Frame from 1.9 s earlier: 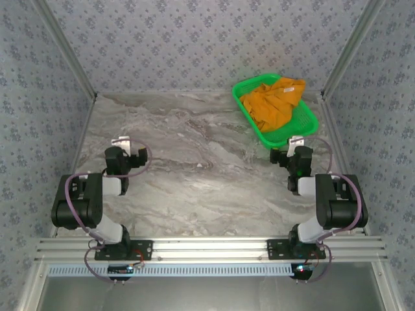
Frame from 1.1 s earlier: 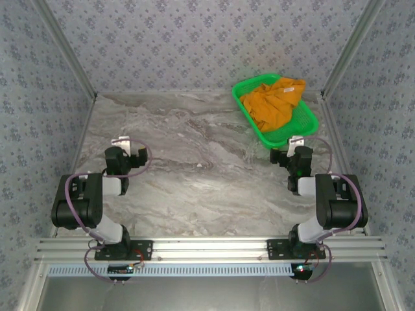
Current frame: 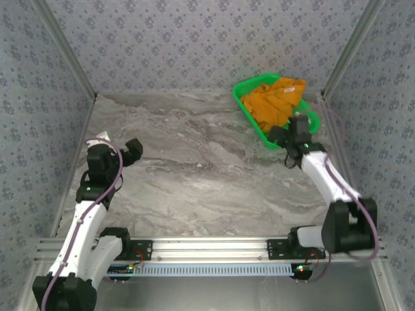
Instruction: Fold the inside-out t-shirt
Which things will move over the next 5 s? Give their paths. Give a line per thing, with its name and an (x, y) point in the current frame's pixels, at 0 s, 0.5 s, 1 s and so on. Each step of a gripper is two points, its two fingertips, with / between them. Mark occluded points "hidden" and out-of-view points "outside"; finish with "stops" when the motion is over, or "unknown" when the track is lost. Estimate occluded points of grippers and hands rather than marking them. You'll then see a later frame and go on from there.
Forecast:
orange t-shirt: (272, 104) (270, 106) (222, 112) (208, 116) (207, 117) (207, 117) (202, 109) (168, 136) (178, 161) (179, 162) (180, 164)
green plastic basket: (276, 111) (273, 114) (231, 122) (217, 123) (217, 124) (217, 124) (217, 124) (270, 115) (300, 119) (295, 117) (290, 115)
robot's left gripper: (115, 152)/(135, 141) (125, 167)/(143, 155) (131, 169)/(148, 157) (157, 157)/(176, 151) (183, 128)/(204, 127) (193, 132)/(201, 132) (197, 90)/(197, 90) (144, 102)/(144, 102) (169, 138)/(169, 138) (153, 169)/(169, 167) (157, 181)/(171, 175)
robot's right gripper: (275, 134)/(296, 142) (248, 131)/(257, 130) (228, 152)/(231, 148) (222, 135)/(235, 127) (255, 134)/(272, 139) (254, 140)/(271, 146) (254, 136)/(259, 139) (291, 142)/(294, 144) (314, 148)/(317, 156) (252, 137)/(266, 143) (195, 169)/(207, 168)

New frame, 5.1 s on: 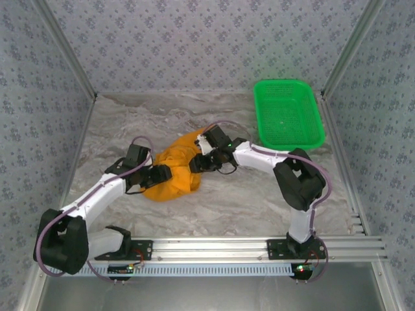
orange t-shirt: (180, 165) (182, 164) (182, 163) (182, 163) (181, 164) (180, 164) (185, 140) (195, 143) (200, 156) (201, 159) (202, 165)
green plastic basket: (289, 115) (290, 115) (298, 115) (310, 118) stops
robot's left gripper: (159, 180)/(170, 175) (166, 174)/(167, 174) (165, 176)/(166, 176) (165, 178)/(169, 176) (152, 173)/(157, 171) (158, 178)/(166, 173) (166, 110)/(166, 110) (160, 179)/(170, 175) (178, 172)/(190, 170) (168, 150)/(168, 150) (158, 199)/(167, 195)
robot's right gripper: (191, 170)/(197, 170) (219, 127)/(233, 126) (258, 134)/(266, 134) (278, 129)/(289, 130) (220, 132)/(233, 128) (192, 172)/(194, 171) (204, 91)/(205, 91) (218, 182)/(228, 178) (217, 169)/(229, 167) (235, 143)/(235, 143) (247, 181)/(259, 181)

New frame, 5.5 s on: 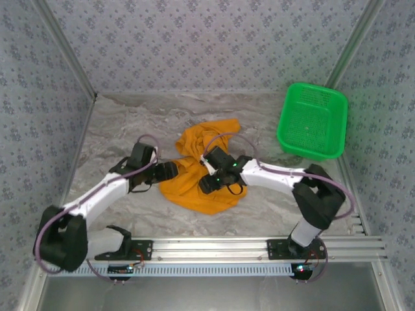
orange t-shirt: (204, 170) (204, 170) (204, 170) (199, 169) (187, 166) (175, 162) (181, 158) (200, 153) (211, 150) (211, 150) (208, 140)
robot's left gripper: (162, 175)/(176, 171) (162, 155)/(176, 151) (176, 167)/(189, 163) (176, 148)/(176, 148) (169, 144)/(169, 144) (160, 162)/(160, 162) (130, 95)/(130, 95) (147, 143)/(147, 143) (148, 167)/(155, 161) (159, 190)/(171, 183) (153, 149)/(153, 149)
robot's right gripper: (204, 186)/(215, 180) (197, 173)/(197, 173) (207, 145)/(219, 143) (211, 124)/(211, 124) (197, 126)/(210, 124) (180, 149)/(180, 149) (207, 79)/(207, 79) (241, 173)/(253, 174) (219, 152)/(233, 151) (213, 152)/(217, 151) (236, 120)/(236, 120)

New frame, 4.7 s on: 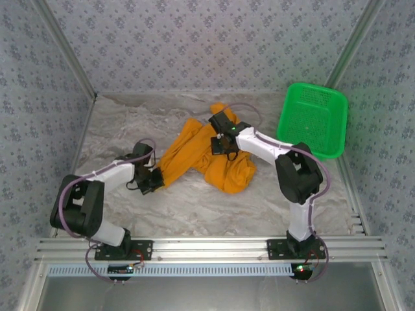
orange t-shirt: (211, 150) (206, 134) (198, 159) (202, 159) (205, 154) (213, 136) (213, 150) (213, 150) (211, 149) (208, 149) (207, 150)
robot's left gripper: (162, 187)/(162, 187) (132, 127)/(132, 127) (154, 178)/(162, 172) (162, 167)/(172, 162) (163, 161)/(169, 157) (159, 164)/(165, 160) (171, 168)/(180, 164) (201, 167)/(212, 165) (205, 156)/(205, 156) (164, 187)/(175, 184) (201, 165)/(213, 169)
robot's right gripper: (220, 149)/(220, 149) (231, 127)/(232, 126) (234, 184)/(247, 183) (223, 151)/(237, 151) (223, 129)/(223, 129) (222, 154)/(227, 150) (239, 163)/(252, 162) (236, 173)/(241, 173) (229, 170)/(230, 170) (237, 169)/(247, 170) (245, 152)/(256, 156)

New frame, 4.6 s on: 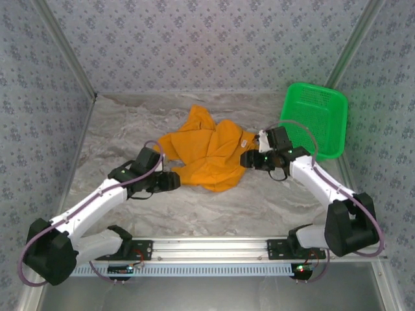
orange t-shirt: (207, 150) (207, 150) (207, 150) (208, 151) (208, 151) (208, 148) (208, 141) (210, 137) (208, 132) (198, 121) (194, 121)
robot's left gripper: (167, 185)/(178, 183) (203, 166)/(214, 171) (196, 184)/(199, 186) (196, 178)/(196, 178) (189, 185)/(199, 192) (193, 184)/(193, 184) (211, 128)/(211, 128) (234, 119)/(234, 119) (235, 100)/(235, 100) (189, 61)/(189, 61) (191, 60)/(191, 60)
robot's right gripper: (241, 162)/(251, 164) (243, 152)/(253, 157) (240, 162)/(243, 163) (256, 136)/(257, 136) (252, 157)/(261, 159) (248, 163)/(258, 165) (231, 174)/(241, 167) (200, 166)/(217, 160) (198, 141)/(198, 141) (218, 135)/(225, 127) (176, 177)/(183, 162)

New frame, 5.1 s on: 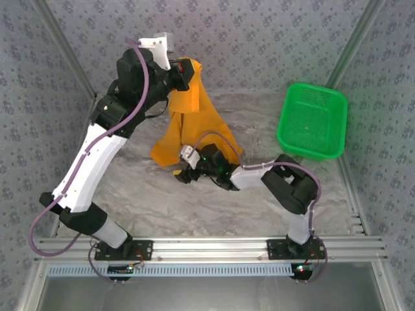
orange t-shirt: (194, 121) (195, 122) (198, 116) (201, 110) (196, 108) (186, 109) (169, 128) (176, 85) (185, 90) (191, 111) (198, 132)
robot's left gripper: (191, 62)/(191, 62) (193, 65)/(193, 65) (177, 62)/(177, 62) (120, 74)/(121, 74) (100, 31)/(100, 31) (98, 45)/(98, 45) (83, 39)/(83, 39) (103, 17)/(103, 17) (115, 100)/(117, 99) (124, 174)/(132, 164) (139, 153)/(148, 145)
robot's right gripper: (175, 171)/(183, 156) (178, 154)/(187, 140) (192, 166)/(192, 165) (251, 75)/(251, 75) (243, 33)/(243, 32) (245, 79)/(245, 79) (241, 69)/(241, 68) (241, 35)/(241, 35) (230, 125)/(231, 123) (231, 179)/(238, 169) (246, 163)/(257, 163)

